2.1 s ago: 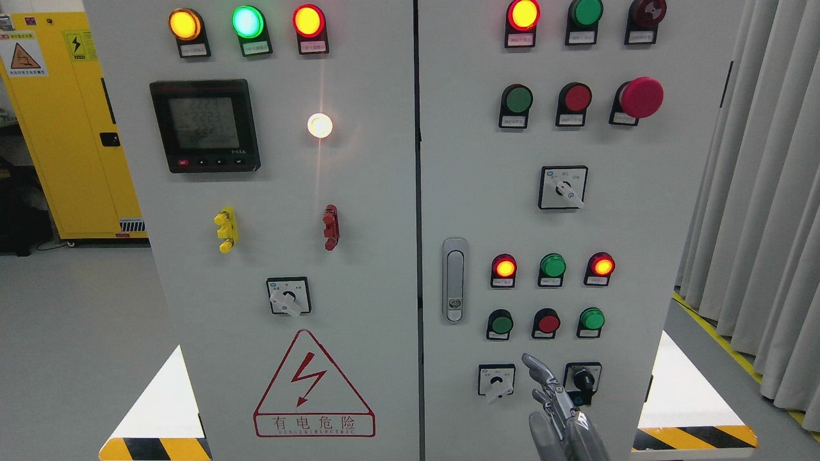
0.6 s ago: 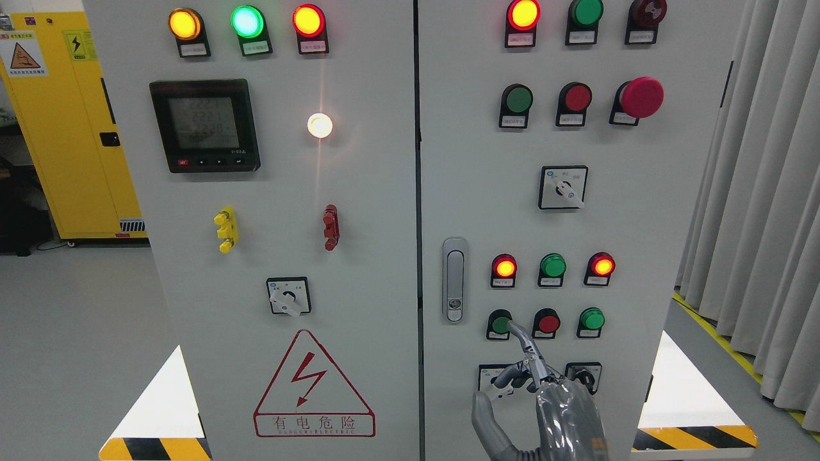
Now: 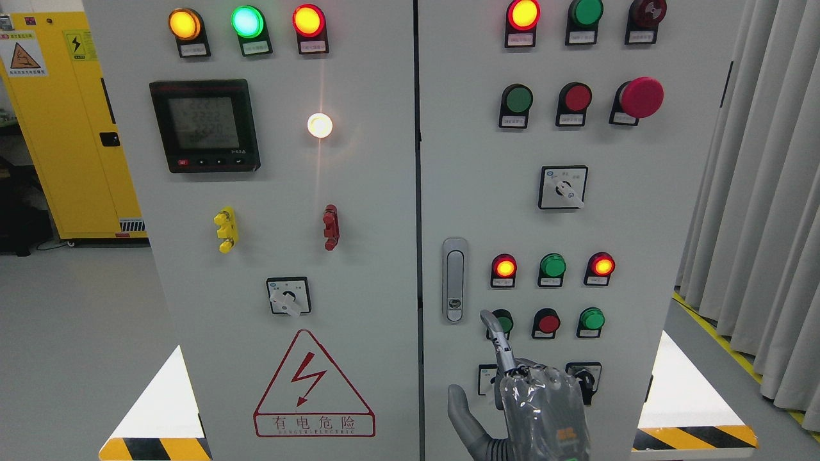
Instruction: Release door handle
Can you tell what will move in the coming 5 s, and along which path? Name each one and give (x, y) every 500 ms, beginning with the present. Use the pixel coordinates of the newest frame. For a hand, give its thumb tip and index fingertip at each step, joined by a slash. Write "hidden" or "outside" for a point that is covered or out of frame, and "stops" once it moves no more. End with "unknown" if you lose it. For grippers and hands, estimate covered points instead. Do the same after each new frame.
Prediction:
robot hand: (454, 387)/(483, 312) (443, 384)/(463, 309) (441, 376)/(454, 304) (441, 372)/(452, 302) (441, 368)/(451, 302) (443, 364)/(451, 302) (443, 364)/(451, 302) stops

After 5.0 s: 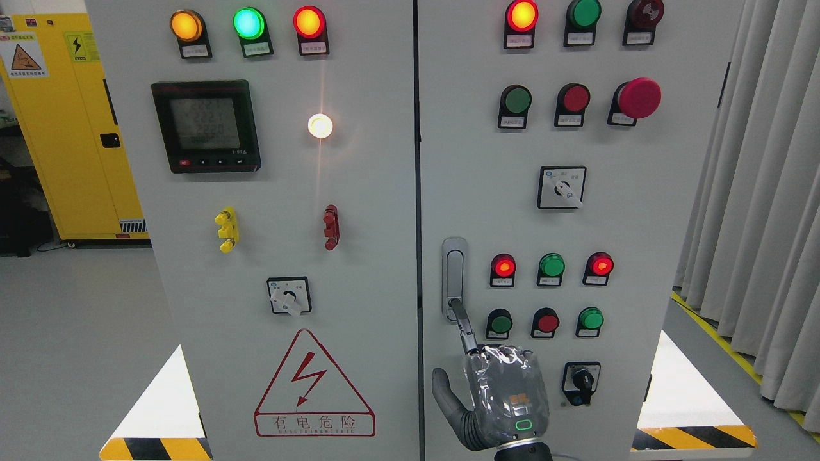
robot hand: (438, 369)/(451, 301) (438, 369)/(451, 301) (438, 372)/(451, 301) (438, 373)/(451, 301) (438, 376)/(452, 305) (438, 380)/(452, 311) (439, 379)/(452, 311) (440, 373)/(452, 307) (441, 365)/(454, 312) (443, 368)/(458, 338) (438, 385)/(464, 369)

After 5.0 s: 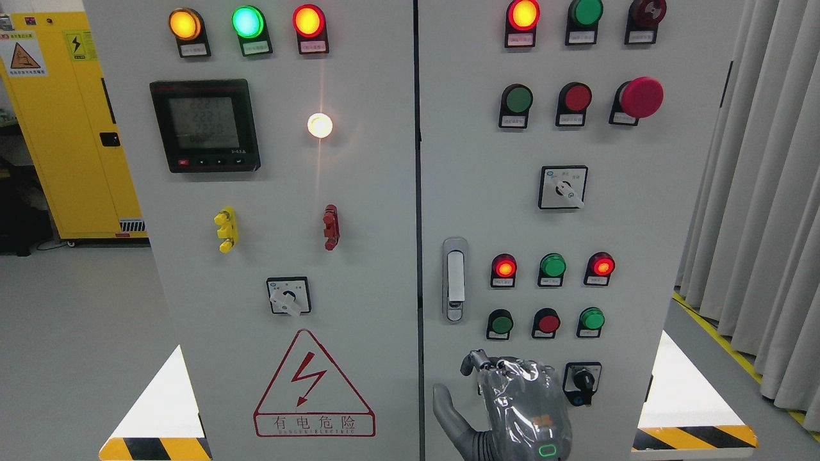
robot hand: (438, 385)/(464, 370) (428, 381)/(470, 377) (427, 351)/(475, 359) (429, 319)/(479, 336) (427, 309)/(478, 328) (433, 300)/(480, 322) (435, 298)/(481, 320) (437, 297)/(482, 319) (438, 296)/(482, 319) stops

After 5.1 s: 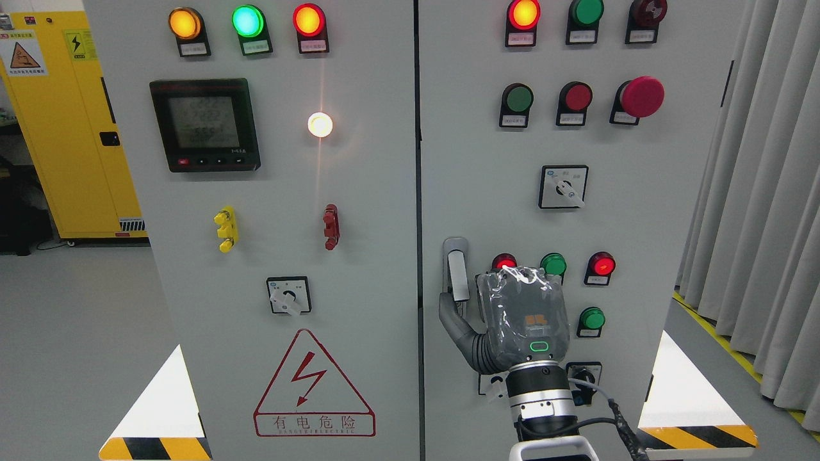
robot hand: (445, 293)/(486, 318) (456, 289)/(491, 316) (457, 290)/(493, 316) (457, 290)/(495, 315) (458, 291)/(498, 314) (461, 290)/(501, 313) (464, 289)/(506, 311) (468, 289)/(510, 311) (472, 289)/(513, 310) (475, 286)/(516, 308) (478, 284)/(518, 307)

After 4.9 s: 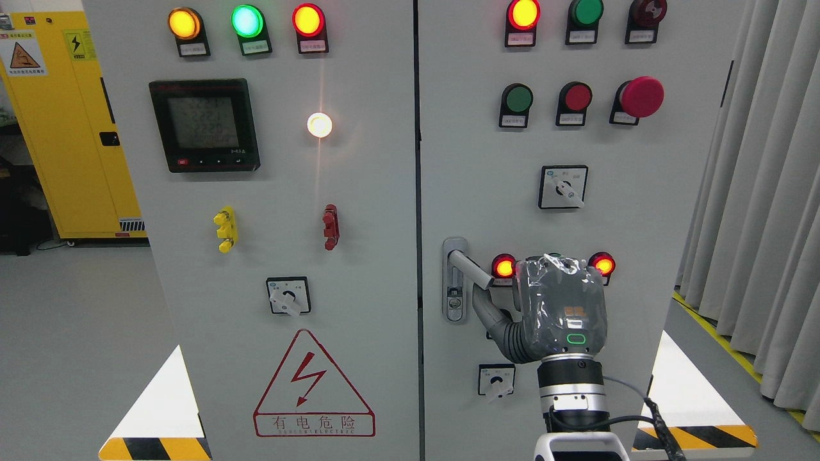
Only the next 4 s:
robot hand: (478, 284)/(518, 307) (479, 282)/(519, 306) (481, 279)/(520, 304) (483, 276)/(521, 301) (485, 273)/(524, 297) (489, 288)/(527, 313) (494, 314)/(528, 328) (507, 334)/(534, 311) (518, 338)/(542, 288)

